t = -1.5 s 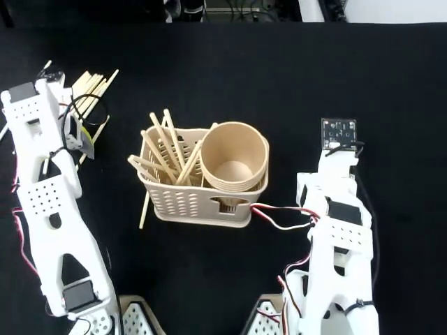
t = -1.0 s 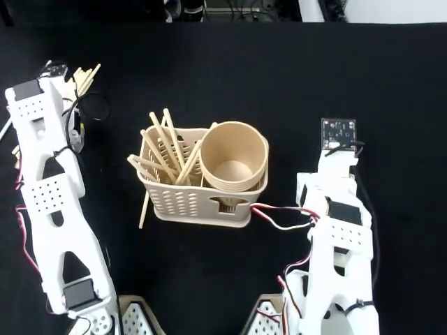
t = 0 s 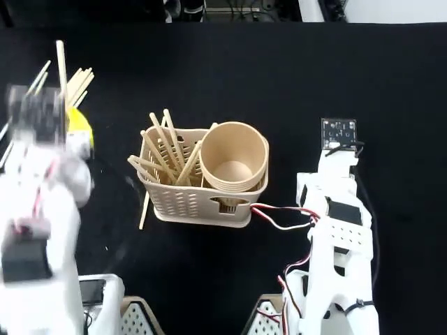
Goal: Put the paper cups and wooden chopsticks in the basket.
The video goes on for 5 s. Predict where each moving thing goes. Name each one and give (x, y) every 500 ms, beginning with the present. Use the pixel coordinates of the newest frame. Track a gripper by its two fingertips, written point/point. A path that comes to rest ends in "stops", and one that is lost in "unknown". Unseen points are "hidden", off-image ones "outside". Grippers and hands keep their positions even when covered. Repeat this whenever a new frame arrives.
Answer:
wooden chopstick: (66, 112) (101, 123) (136, 135) (157, 144) (159, 149) (160, 151) stops
wooden chopstick: (53, 137) (53, 137) (53, 137) (53, 137) (53, 137) (53, 137) (55, 136) (66, 131) hidden (71, 119) (71, 120)
left gripper: (64, 107)/(71, 107) (90, 111)/(108, 111) (116, 115)/(145, 114) (115, 116)/(147, 115) (72, 113)/(95, 112) (49, 113)/(67, 113) (56, 119)/(74, 118) (64, 122)/(73, 121) (67, 124)/(73, 123) (68, 117)/(74, 116) (68, 112)/(76, 112)
right gripper: (327, 187)/(321, 187) (327, 187)/(321, 187) (327, 187)/(321, 187) (327, 187)/(321, 187) (326, 187)/(320, 187) (325, 187)/(320, 187) (325, 187)/(320, 187) (325, 187)/(320, 187) (307, 190)/(302, 190) (304, 196)/(299, 196) (301, 206)/(296, 206)

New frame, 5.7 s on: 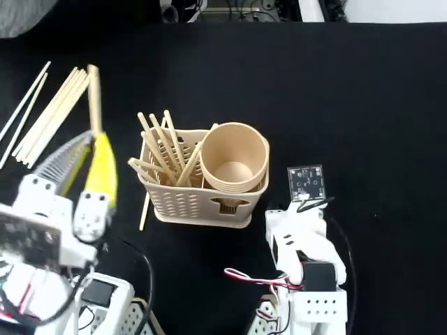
wooden chopstick: (160, 152) (159, 152) (159, 152) (154, 153) (168, 156) stops
wooden chopstick: (96, 126) (123, 136) (150, 146) (163, 156) (178, 161) stops
left gripper: (93, 131)/(103, 132) (116, 129)/(133, 132) (139, 128)/(163, 132) (125, 129)/(165, 133) (65, 125)/(110, 123) (31, 109)/(60, 109) (40, 115)/(66, 114) (50, 118)/(68, 117) (32, 114)/(49, 111) (38, 119)/(49, 117) (50, 116)/(58, 115)

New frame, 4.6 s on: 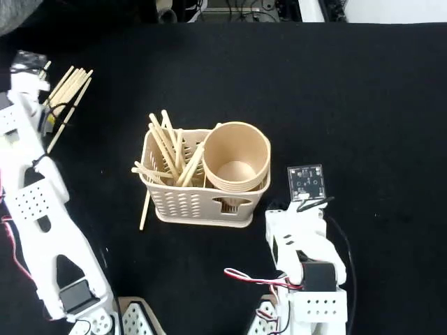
wooden chopstick: (51, 117) (58, 111) (60, 108) (47, 119) (33, 130) (39, 132) (120, 100) (143, 129) (156, 147) stops
wooden chopstick: (53, 118) (59, 114) (61, 113) (47, 124) (34, 135) (39, 138) (123, 107) (155, 135) (175, 152) stops
wooden chopstick: (58, 116) (59, 122) (60, 128) stops
wooden chopstick: (55, 117) (60, 115) (65, 115) (73, 122) (80, 129) (87, 135) stops
left gripper: (40, 120)/(50, 119) (52, 115)/(60, 114) (60, 112)/(67, 111) (50, 123)/(59, 121) (41, 134)/(52, 130) (50, 141)/(62, 135) (133, 128)/(144, 125) (102, 142)/(131, 137) (78, 144)/(114, 138) (63, 128)/(92, 124) (47, 113)/(70, 110)

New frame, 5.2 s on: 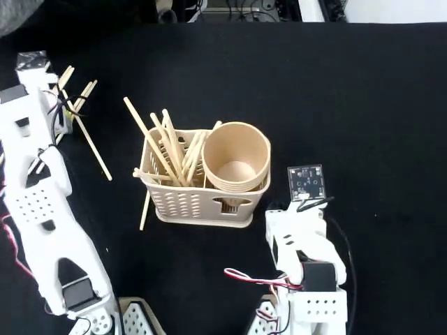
wooden chopstick: (60, 128) (61, 128) (43, 108) (34, 103) (24, 105) (67, 119) (109, 120) (141, 116) (159, 149) (161, 152) (164, 155)
wooden chopstick: (66, 127) (64, 130) (46, 108) (37, 103) (28, 105) (72, 116) (113, 116) (145, 112) (163, 138) (167, 147) (170, 156)
wooden chopstick: (87, 135) (89, 135) (96, 134) stops
left gripper: (50, 117)/(70, 116) (63, 124)/(69, 124) (42, 103)/(48, 102) (33, 100)/(39, 98) (29, 110)/(38, 109) (67, 127)/(80, 127) (107, 126)/(119, 126) (138, 122)/(149, 122) (139, 135)/(164, 137) (102, 126)/(127, 125) (65, 116)/(90, 112)

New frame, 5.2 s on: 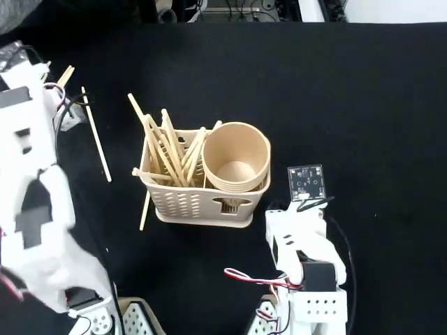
wooden chopstick: (96, 134) (96, 134) hidden hidden (59, 103) (95, 98) (153, 114) (161, 147) (163, 158) stops
left gripper: (50, 112)/(75, 107) (75, 117)/(99, 114) (71, 109)/(77, 107) (68, 112)/(75, 110) (64, 114)/(73, 113) (101, 109)/(111, 107) (146, 110)/(161, 112) (119, 130)/(158, 134) (34, 123)/(66, 118) (16, 135)/(36, 133) (16, 132)/(33, 130)

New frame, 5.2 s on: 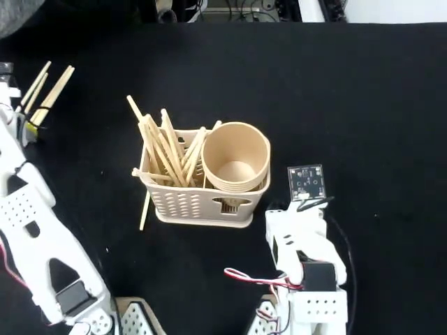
wooden chopstick: (156, 144) (156, 144) (156, 146) (156, 146) (156, 146) (156, 146) (157, 147) (161, 155) (163, 159) stops
wooden chopstick: (39, 110) (38, 113) (51, 119) (68, 118) (45, 106) (42, 116) (112, 116) (142, 149) (161, 169) stops
wooden chopstick: (42, 112) (41, 114) (53, 120) (70, 119) (48, 108) (43, 121) (114, 123) (146, 153) (165, 171) stops
wooden chopstick: (45, 113) (43, 114) (54, 123) (73, 139) (75, 146) (94, 162) stops
left gripper: (17, 131)/(32, 128) (29, 131)/(38, 130) (40, 138)/(47, 138) (62, 137)/(69, 137) (46, 135)/(55, 133) (59, 140)/(72, 135) (132, 143)/(147, 141) (121, 150)/(143, 150) (86, 146)/(114, 144) (42, 130)/(69, 125) (82, 135)/(103, 135)

